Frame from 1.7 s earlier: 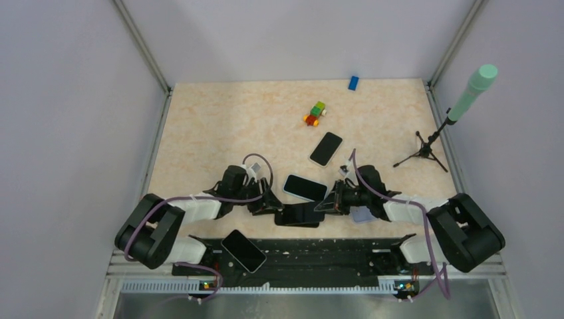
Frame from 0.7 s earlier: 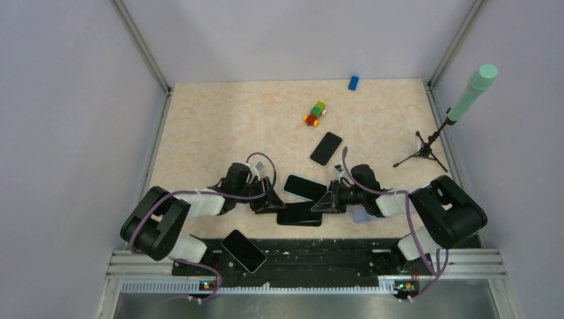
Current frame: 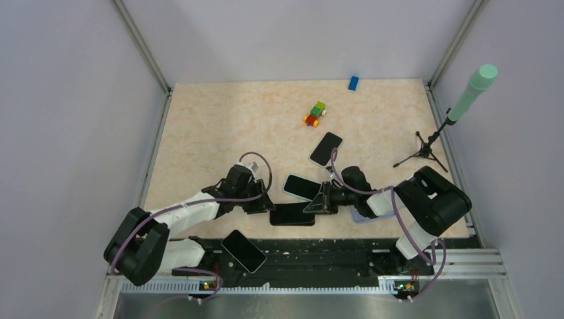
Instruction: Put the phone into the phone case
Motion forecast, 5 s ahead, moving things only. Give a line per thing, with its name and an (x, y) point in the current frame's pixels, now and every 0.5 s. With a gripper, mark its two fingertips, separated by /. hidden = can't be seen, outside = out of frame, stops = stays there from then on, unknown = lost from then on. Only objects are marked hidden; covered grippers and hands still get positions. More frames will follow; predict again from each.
robot's left gripper: (267, 209)/(274, 207) (275, 212)/(275, 212) (293, 211)/(293, 211) (293, 210)/(293, 210) (292, 211)/(292, 211) (293, 211)/(293, 211) (297, 215)/(297, 215) (301, 216)/(301, 216) (300, 216)/(300, 216) (296, 213)/(296, 213) (300, 206)/(300, 206)
robot's right gripper: (305, 212)/(305, 212) (298, 213)/(298, 214) (295, 213)/(300, 214) (297, 213)/(304, 213) (301, 213)/(308, 212) (310, 217)/(319, 217) (308, 219)/(312, 220) (305, 220)/(308, 220) (307, 220)/(308, 220) (302, 216)/(309, 216) (305, 211)/(308, 211)

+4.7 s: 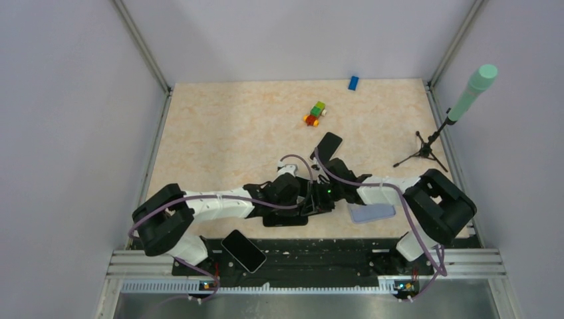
black phone: (285, 215) (285, 215) (285, 215) (277, 216) (247, 218) (238, 219) stops
black phone case: (285, 215) (285, 215) (285, 215) (277, 216) (247, 218) (238, 219) stops
lavender phone case: (372, 210) (372, 210) (372, 210) (372, 210) (372, 210) (372, 210) (372, 210) (372, 210) (372, 210) (366, 208) (328, 211)
robot's left gripper: (297, 210)/(297, 210) (302, 205)/(302, 205) (302, 203)/(302, 203) (275, 200)/(276, 200) (264, 198)/(274, 198) (266, 199)/(276, 199) (268, 202)/(279, 202) (272, 206)/(282, 207) stops
robot's right gripper: (303, 213)/(308, 213) (306, 212)/(307, 212) (307, 213)/(307, 213) (297, 213)/(302, 213) (265, 212)/(270, 213) (257, 210)/(262, 211) (310, 201)/(321, 200) (342, 207)/(353, 206) (350, 212)/(350, 212) (345, 213)/(345, 213) (304, 210)/(305, 210)

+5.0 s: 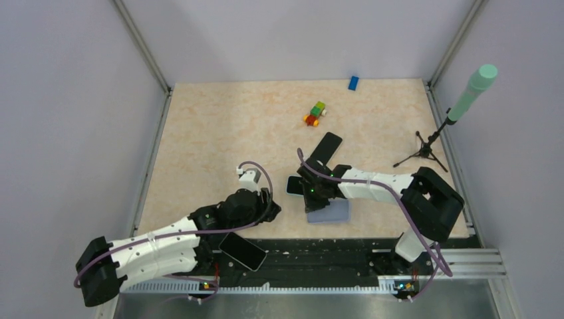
silver-edged black phone: (243, 251) (243, 251) (243, 251) (243, 251) (243, 251) (243, 251) (243, 251) (243, 251) (245, 251) (248, 250) (254, 247)
robot's left gripper: (269, 207)/(280, 208) (268, 208)/(279, 209) (260, 211)/(271, 211) (239, 215)/(251, 211) (234, 232)/(245, 228) (246, 246)/(246, 246) (245, 261)/(245, 261) (241, 268)/(241, 268) (249, 255)/(249, 255) (253, 250)/(253, 250) (258, 220)/(263, 220)
robot's right gripper: (306, 211)/(306, 210) (291, 205)/(291, 205) (288, 214)/(295, 213) (273, 230)/(280, 229) (264, 242)/(270, 242) (263, 243)/(269, 244) (259, 244)/(264, 245) (258, 245)/(263, 245) (257, 244)/(261, 245) (258, 245)/(258, 245) (264, 243)/(264, 242)

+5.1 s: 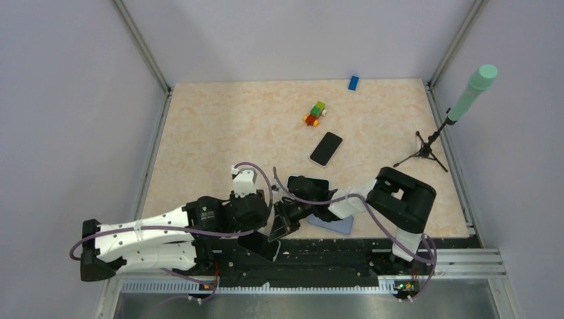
silver-edged black phone: (258, 244) (282, 220) (298, 213) (294, 210) (293, 212) (298, 209) (301, 195) (304, 189) (310, 187) (326, 182) (338, 186)
robot's left gripper: (254, 212)/(266, 212) (247, 189)/(261, 185) (262, 196)/(273, 192) (276, 199)/(281, 196) (281, 197)/(281, 197) (283, 195)/(283, 195) (284, 182)/(284, 182) (287, 178)/(287, 178) (289, 182)/(290, 180) (296, 200)/(304, 199) (315, 210)/(315, 210)
robot's right gripper: (269, 239)/(269, 239) (293, 218)/(293, 218) (309, 211)/(309, 211) (307, 207)/(307, 207) (307, 208)/(307, 208) (315, 191)/(323, 194) (320, 197)/(327, 202) (319, 190)/(320, 192) (321, 192)/(321, 192) (340, 185)/(340, 185) (350, 190)/(351, 190)

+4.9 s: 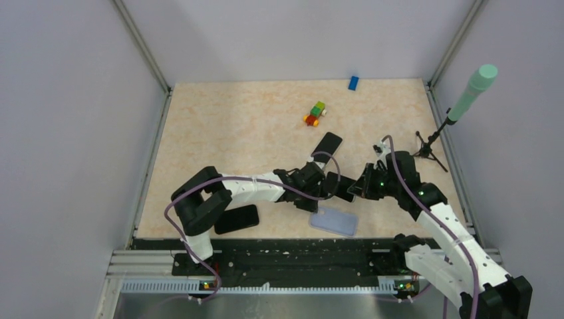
silver-edged black phone: (338, 186) (334, 185) (324, 188) (318, 198) (308, 213) (306, 214) (304, 215) (301, 215) (296, 216) (290, 218) (289, 218)
lavender phone case: (334, 220) (324, 219) (303, 217) (302, 217) (302, 217) (302, 217) (302, 217) (301, 218) (296, 217) (290, 218) (289, 218)
robot's left gripper: (313, 210)/(316, 211) (306, 209)/(306, 209) (281, 210)/(282, 210) (269, 212)/(278, 210) (270, 211)/(277, 207) (273, 216)/(279, 212) (280, 213)/(284, 211) (281, 213)/(283, 212) (271, 207)/(275, 206) (279, 212)/(281, 212) (290, 212)/(290, 212)
robot's right gripper: (350, 189)/(350, 189) (346, 188)/(346, 188) (337, 190)/(337, 190) (332, 198)/(332, 198) (320, 214)/(320, 214) (318, 215)/(318, 215) (317, 216)/(317, 216) (314, 216)/(315, 216) (310, 217)/(311, 218) (304, 220)/(305, 220) (300, 221)/(305, 221)

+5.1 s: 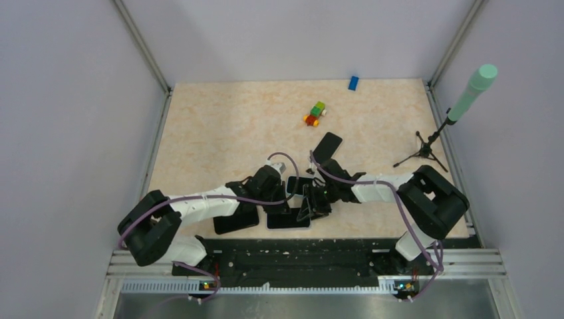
robot's left gripper: (290, 211)/(290, 211) (288, 211)/(288, 211) (287, 218)/(287, 218) (292, 219)/(292, 219) (296, 219)/(296, 219) (297, 219)/(297, 219) (298, 220)/(298, 220) (299, 220)/(299, 220) (299, 220)/(299, 220) (301, 217)/(301, 217) (305, 212)/(305, 212)
robot's right gripper: (300, 220)/(306, 221) (305, 218)/(311, 218) (310, 216)/(313, 215) (319, 217)/(327, 215) (314, 218)/(320, 219) (310, 222)/(312, 223) (309, 224)/(311, 224) (310, 222)/(312, 222) (309, 211)/(319, 211) (309, 209)/(310, 209) (309, 210)/(310, 210)

